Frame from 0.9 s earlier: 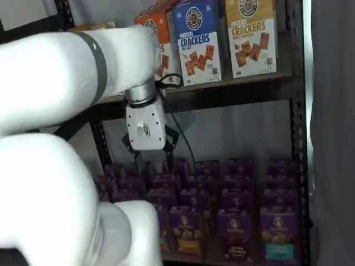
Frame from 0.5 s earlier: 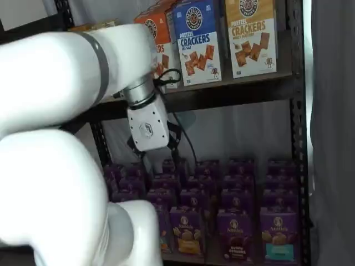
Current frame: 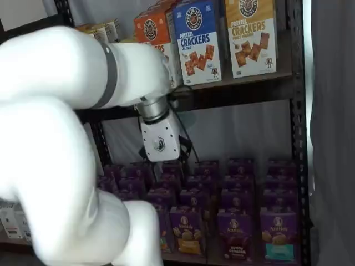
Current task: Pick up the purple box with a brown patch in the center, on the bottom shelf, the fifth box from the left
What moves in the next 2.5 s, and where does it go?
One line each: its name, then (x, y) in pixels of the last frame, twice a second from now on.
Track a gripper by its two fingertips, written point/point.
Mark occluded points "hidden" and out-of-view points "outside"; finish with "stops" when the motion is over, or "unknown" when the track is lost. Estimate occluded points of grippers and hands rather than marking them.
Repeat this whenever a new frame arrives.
gripper: (160, 176)/(186, 174) (171, 187)/(196, 185) (180, 193)/(204, 191) (189, 199)/(213, 198) (199, 204)/(222, 203) (204, 207)/(226, 206)

